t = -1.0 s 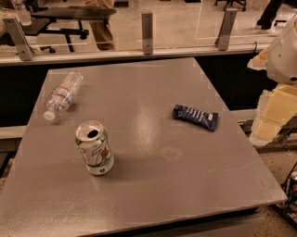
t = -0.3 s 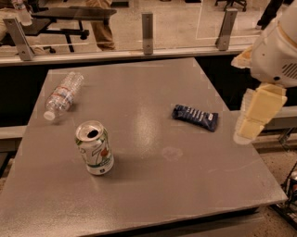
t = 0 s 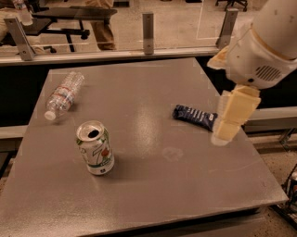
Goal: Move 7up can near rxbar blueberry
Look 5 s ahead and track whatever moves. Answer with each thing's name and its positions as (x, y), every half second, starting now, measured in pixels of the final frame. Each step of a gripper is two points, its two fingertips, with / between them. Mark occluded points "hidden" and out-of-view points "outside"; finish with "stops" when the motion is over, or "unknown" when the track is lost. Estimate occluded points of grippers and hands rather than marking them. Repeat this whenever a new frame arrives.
white and green 7up can: (95, 148) (95, 148) (95, 148) (95, 148) (95, 148) (95, 147) (97, 145) (116, 126) (139, 112) (156, 109) (165, 110)
robot gripper: (219, 142)/(208, 65) (182, 147)/(171, 71) (145, 154)/(134, 79) (120, 162)/(108, 89) (103, 171)/(90, 98) (95, 169)/(83, 108) (87, 155)/(82, 123) (106, 134)/(103, 104) (130, 118)/(129, 90) (147, 113)/(148, 86) (156, 113)/(158, 87)

